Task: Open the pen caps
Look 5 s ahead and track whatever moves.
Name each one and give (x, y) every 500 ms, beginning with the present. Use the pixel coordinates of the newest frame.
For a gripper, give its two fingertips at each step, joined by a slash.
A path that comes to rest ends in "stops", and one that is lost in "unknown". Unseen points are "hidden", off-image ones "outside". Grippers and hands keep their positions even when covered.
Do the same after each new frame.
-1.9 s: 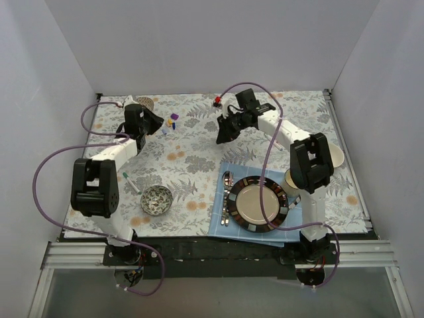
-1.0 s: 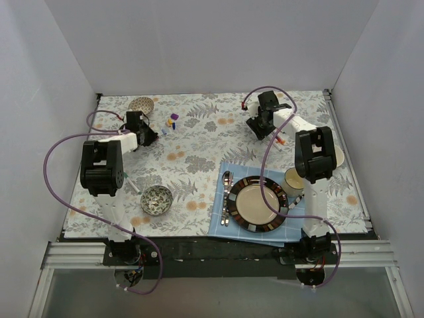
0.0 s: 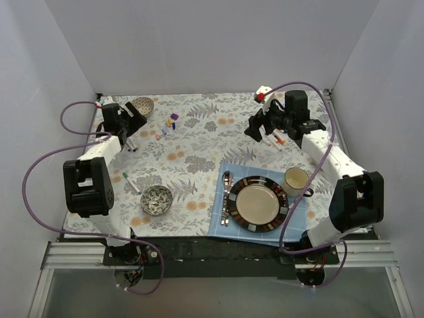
white pen with green tip: (132, 184) (132, 184) (132, 184) (132, 178) (132, 171) (170, 160) (204, 151) (206, 150) (209, 150) (209, 154) (209, 155)
green pen cap: (125, 175) (125, 175) hidden hidden hidden hidden (200, 137) (203, 136) (206, 136) hidden hidden
robot's left gripper: (132, 129)/(145, 118) (121, 164)/(132, 148) (126, 181)/(131, 174) (127, 182)/(129, 179) (124, 167)/(126, 165) (162, 138)/(164, 137) (205, 146)/(207, 145) (207, 140)/(209, 140) (197, 141)/(205, 137) (208, 143)/(212, 142) (210, 140)/(212, 140)
robot's right gripper: (245, 131)/(257, 117) (240, 134)/(247, 122) (238, 135)/(245, 124) (238, 136)/(245, 125) (236, 137)/(242, 125) (225, 148)/(225, 135) (212, 157)/(214, 151) (206, 157)/(206, 157) (207, 161)/(207, 161) (208, 164)/(208, 164) (207, 165)/(207, 165)

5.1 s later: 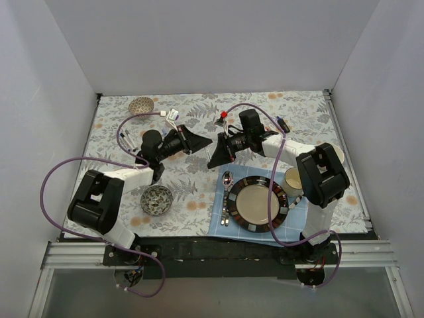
pink pen cap: hidden (158, 136) (158, 136) (158, 136) (156, 137) (147, 140) (139, 142) stops
white pen with green tip: (209, 156) (202, 153) (208, 155) (243, 136) (263, 143) stops
robot's left gripper: (211, 140)/(211, 140) (180, 92)/(181, 92) (163, 97)/(165, 96) (160, 129)/(162, 127) (157, 134)/(159, 133) (157, 133)/(160, 130) (156, 135)/(162, 130) (122, 127)/(131, 118) (126, 132)/(130, 127) (127, 135)/(131, 131) (128, 136)/(132, 133)
robot's right gripper: (207, 166)/(207, 166) (199, 170)/(199, 170) (206, 161)/(206, 161) (249, 141)/(249, 141) (261, 145)/(264, 142) (258, 140)/(263, 136) (252, 138)/(256, 133) (240, 140)/(243, 134) (230, 148)/(232, 142) stops

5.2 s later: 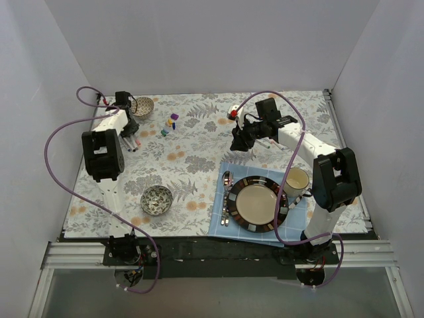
pink pen cap: (138, 142) hidden hidden hidden (160, 134) (160, 134) hidden hidden hidden hidden (160, 134)
white pen with grey tip: (132, 140) (144, 140) (159, 139) (189, 145) (211, 147) (216, 149) (217, 154) (218, 158) (217, 155) (214, 150) (216, 148)
grey pen cap: hidden hidden hidden (187, 130) (209, 131) (217, 133) hidden hidden hidden hidden hidden
robot's left gripper: (129, 136)/(133, 134) (130, 136)/(133, 135) (138, 129)/(141, 128) (190, 138)/(192, 137) (209, 137)/(210, 136) (216, 138)/(218, 137) (207, 136)/(217, 136) (219, 142)/(223, 144) (222, 139)/(223, 140) (195, 80)/(196, 81) (177, 98)/(179, 97)
robot's right gripper: (230, 149)/(232, 143) (230, 149)/(232, 143) (227, 151)/(230, 143) (216, 162)/(217, 156) (212, 156)/(212, 152) (211, 155)/(211, 155) (213, 161)/(213, 161) (215, 163)/(214, 163) (214, 163)/(214, 163) (204, 168)/(203, 167) (212, 148)/(212, 148)

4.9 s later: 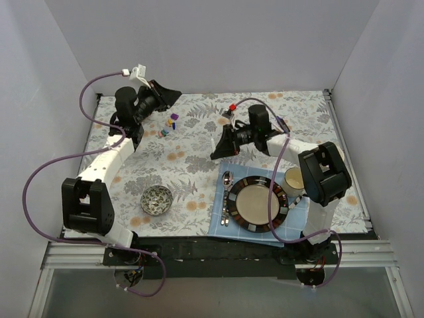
white pen with grey tip: (214, 148) (231, 142) (239, 138) (246, 134) hidden hidden hidden hidden (260, 145) stops
robot's left gripper: (178, 92)/(180, 91) (173, 134)/(175, 133) (168, 135)/(170, 133) (163, 137)/(171, 133) (131, 124)/(151, 114) (130, 136)/(150, 126) (119, 144)/(135, 131) (124, 145)/(131, 139) (125, 144)/(131, 139) (125, 141)/(131, 136) (127, 144)/(132, 140)
robot's right gripper: (210, 157)/(210, 157) (229, 146)/(229, 145) (237, 144)/(238, 143) (250, 138)/(250, 137) (261, 145)/(262, 143) (263, 146)/(266, 142) (255, 136)/(258, 132) (241, 138)/(243, 133) stops

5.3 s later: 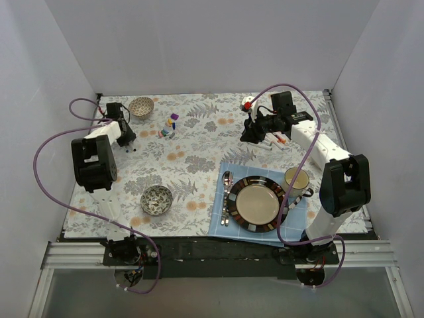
white pen with black tip: (130, 142) (133, 141) (144, 146) (169, 149) (198, 152) (222, 154) (225, 153) (226, 158) (225, 167) (226, 169) (225, 163)
black pen cap: hidden hidden (146, 138) (168, 138) (199, 139) (224, 139) (224, 138) (224, 142) (221, 152) (221, 154) (222, 146)
robot's left gripper: (128, 144)/(132, 141) (132, 142)/(134, 141) (145, 147)/(147, 146) (168, 142)/(170, 141) (209, 151)/(210, 151) (222, 154)/(224, 154) (225, 153)/(226, 153) (216, 154)/(223, 156) (219, 143)/(225, 146) (225, 149)/(225, 149) (226, 142)/(227, 142)
robot's right gripper: (240, 139)/(242, 135) (239, 139)/(241, 135) (237, 141)/(240, 134) (227, 156)/(230, 143) (222, 152)/(222, 151) (221, 148)/(221, 148) (222, 147)/(222, 147) (222, 151)/(222, 151) (220, 160)/(220, 160) stops

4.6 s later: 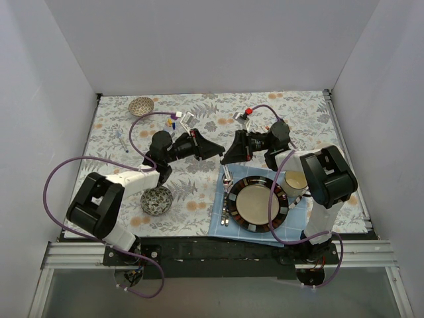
white pen with black tip: (226, 170) (225, 162) (220, 162) (226, 159) (228, 152) (239, 140) (253, 137) (259, 145) stops
black pen cap: (221, 154) (222, 145) (187, 86) (178, 107) (167, 135) (165, 137) stops
robot's left gripper: (225, 149)/(225, 149) (225, 140)/(226, 140) (188, 80)/(190, 80) (177, 103)/(179, 102) (164, 137)/(166, 136) (158, 140)/(167, 134) (148, 130)/(168, 123) (141, 141)/(160, 132) (119, 149)/(128, 136) (113, 136)/(119, 131) (115, 139)/(120, 135)
robot's right gripper: (220, 161)/(220, 161) (219, 159)/(219, 159) (214, 160)/(214, 160) (220, 158)/(220, 157) (222, 150)/(222, 149) (234, 140)/(234, 140) (252, 138)/(253, 137) (258, 142)/(263, 136) (241, 136)/(245, 129) (234, 141)/(237, 135) (234, 142)/(236, 136)

